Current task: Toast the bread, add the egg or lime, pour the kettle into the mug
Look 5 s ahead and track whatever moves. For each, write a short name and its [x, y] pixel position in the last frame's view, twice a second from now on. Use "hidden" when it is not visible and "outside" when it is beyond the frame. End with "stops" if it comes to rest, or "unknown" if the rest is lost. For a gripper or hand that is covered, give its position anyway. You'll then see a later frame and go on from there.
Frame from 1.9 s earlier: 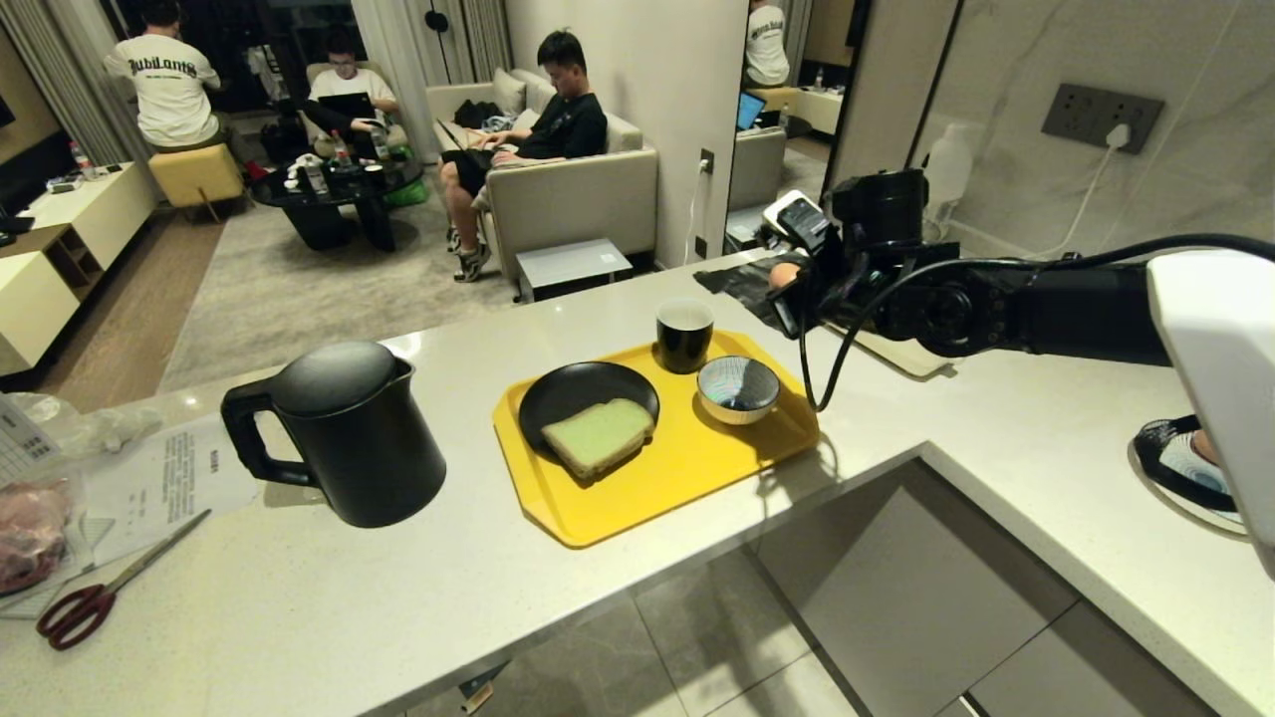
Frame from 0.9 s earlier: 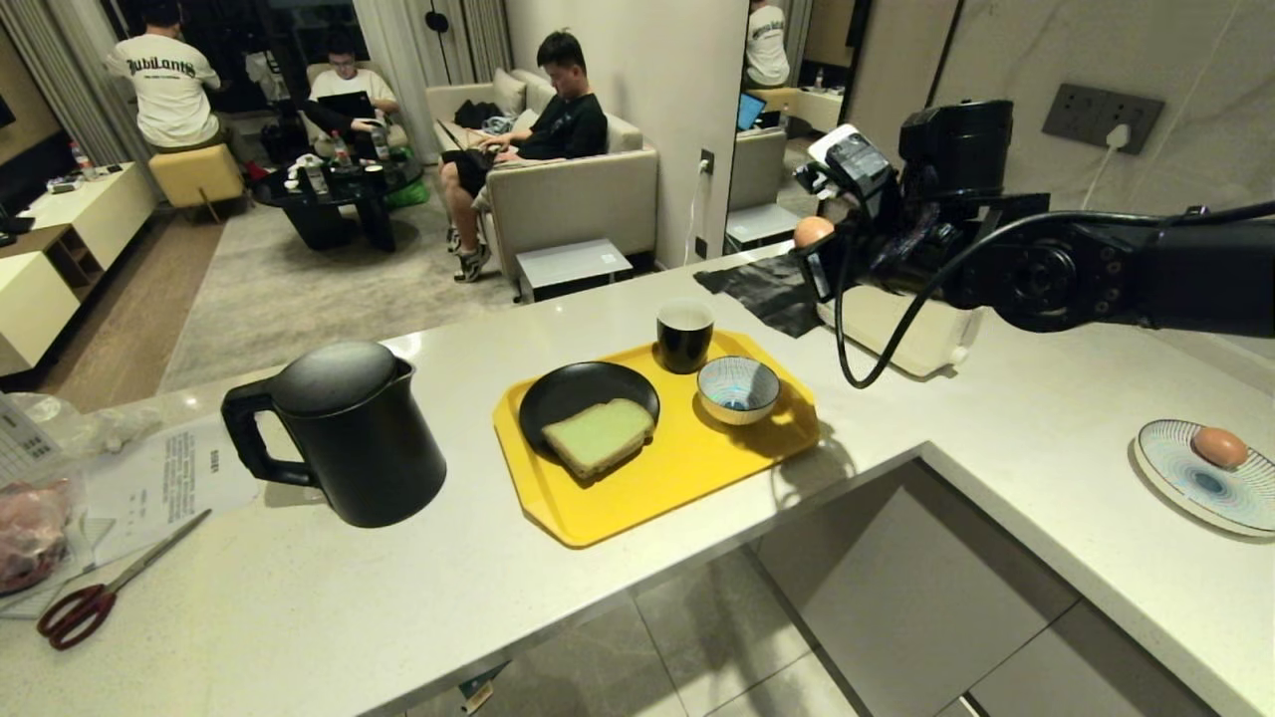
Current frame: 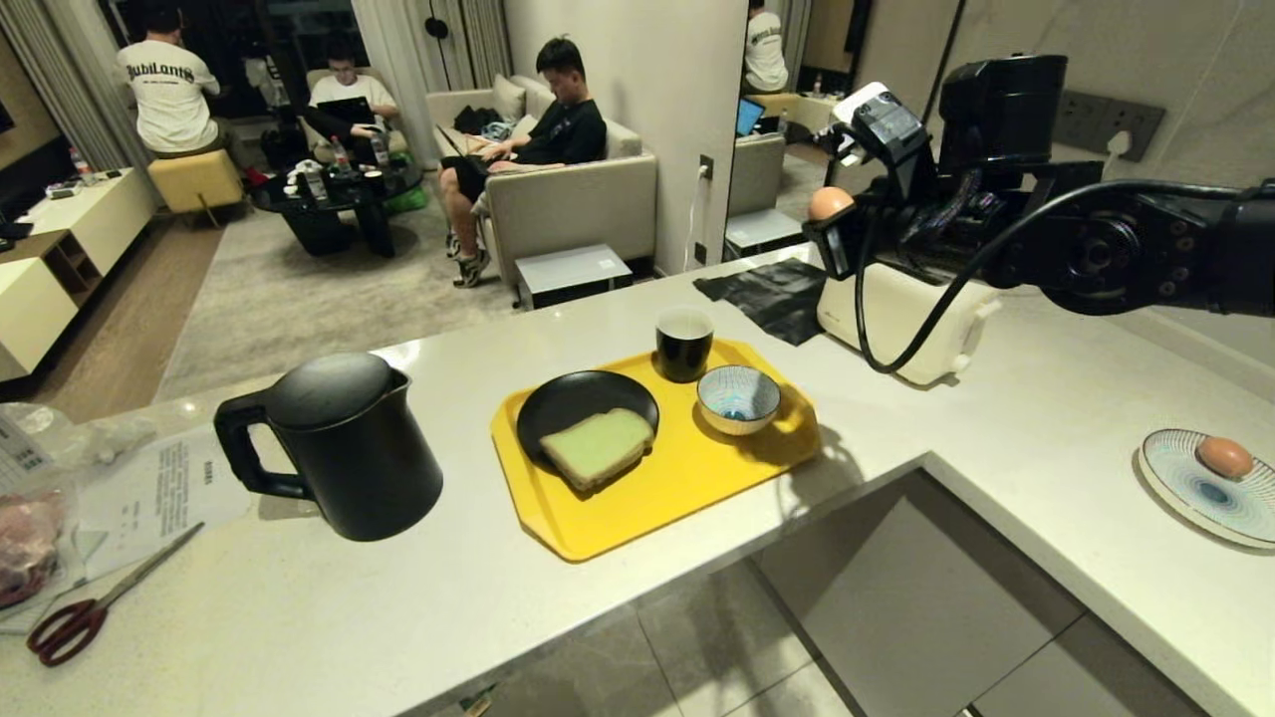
brown egg: [831, 207] [831, 224] [810, 277] [773, 345] [757, 378] [749, 400] hidden hidden hidden hidden hidden
black kettle: [343, 446] [323, 476] stops
robot's right gripper: [845, 218] [846, 215] [831, 287] [788, 349] [770, 376] [757, 402] [751, 417] [749, 414] [760, 409] stops

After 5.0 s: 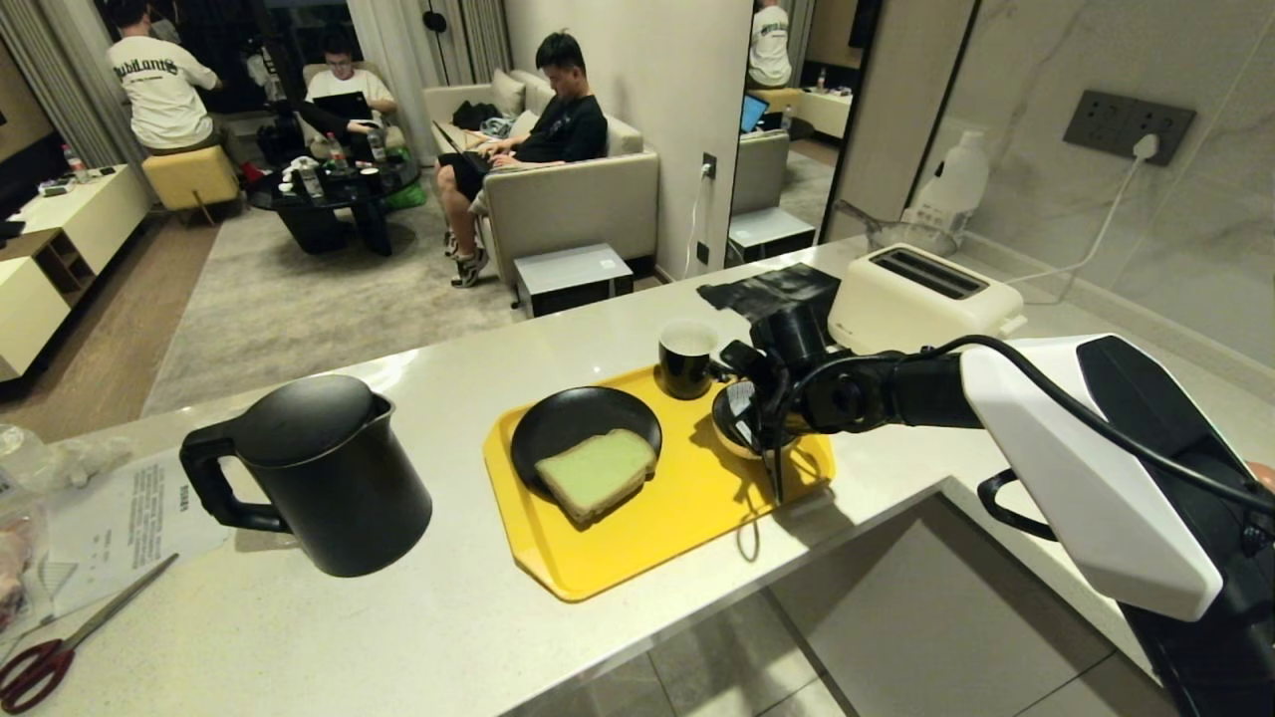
robot's right gripper: [763, 413] [766, 399] [774, 366] [836, 314] [1053, 213] [1267, 257] outside outside outside outside outside

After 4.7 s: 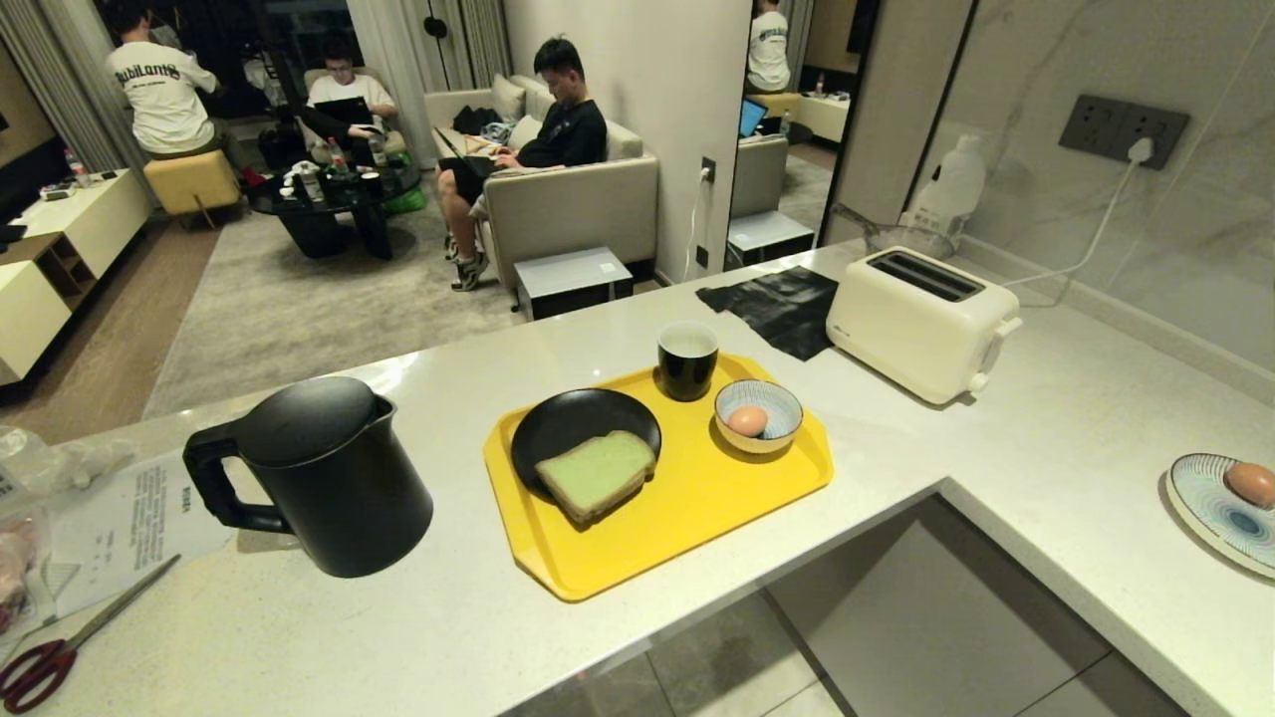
robot's left gripper: outside outside outside outside outside outside outside outside outside outside [26, 452]

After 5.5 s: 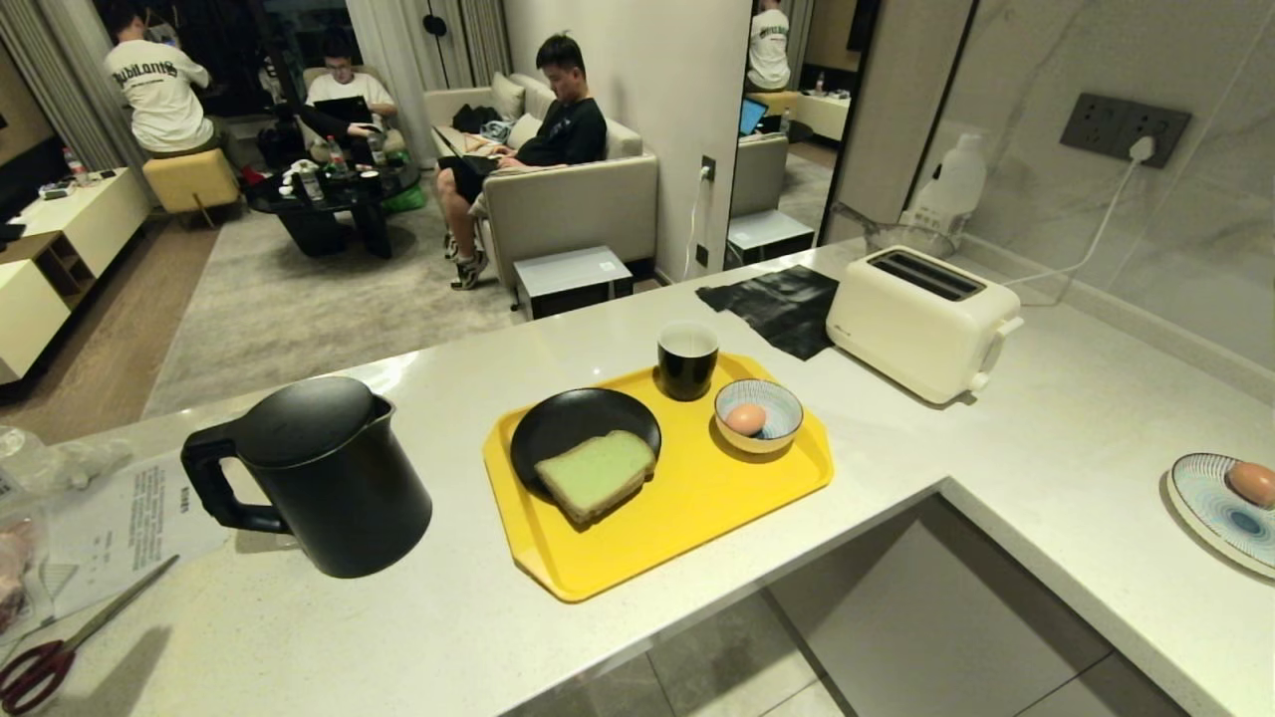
robot's left gripper: outside outside outside outside outside outside [32, 568] [54, 571] [74, 550] [116, 508] [150, 493]

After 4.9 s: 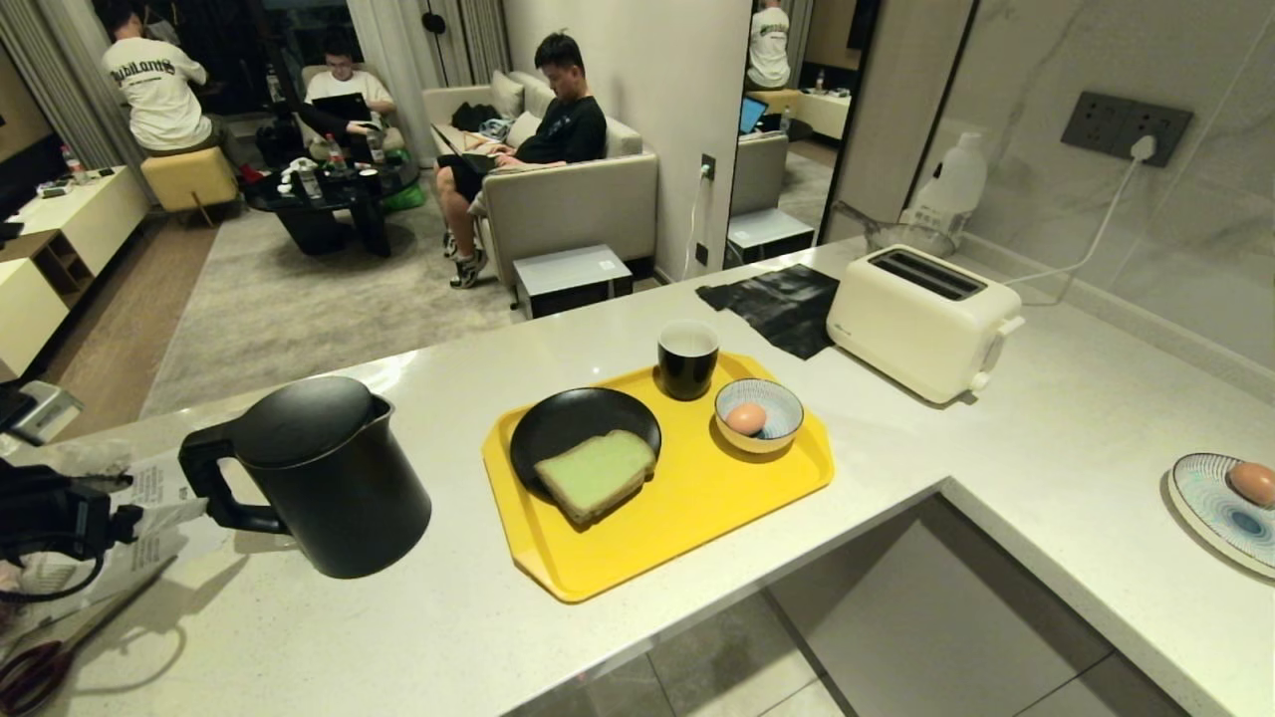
black kettle: [323, 476] [321, 475] [319, 474] [335, 470] [335, 470] [320, 475] [307, 479] [303, 462] [307, 413] [312, 356] [328, 328]
robot's left gripper: [146, 495] [166, 474] [208, 458] [240, 439] [240, 441] [240, 445] [235, 439] [229, 411] [227, 333] [241, 284] [264, 248]

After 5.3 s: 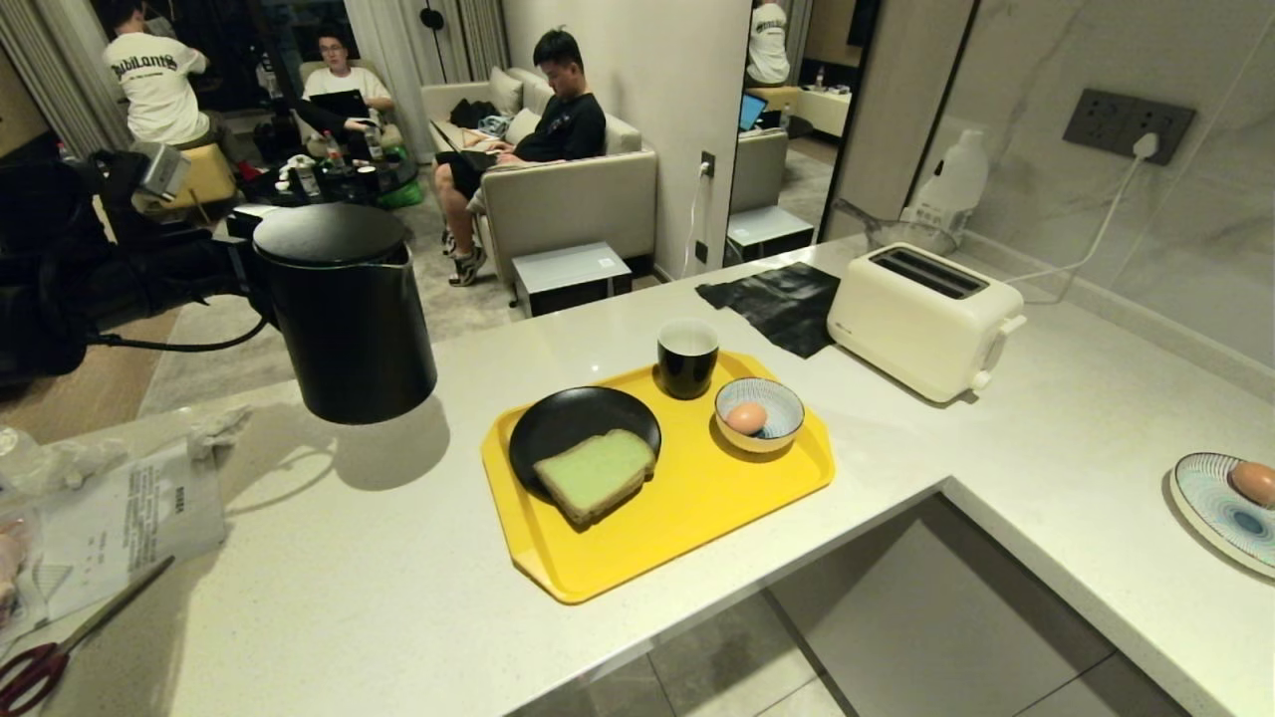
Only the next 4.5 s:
black kettle: [339, 311] [342, 290] [341, 285] [338, 286] [339, 288] [345, 292] [352, 296] [357, 297] stops
robot's left gripper: [271, 238] [277, 213] [274, 207] [271, 210] [269, 210] [273, 213] [283, 216] stops

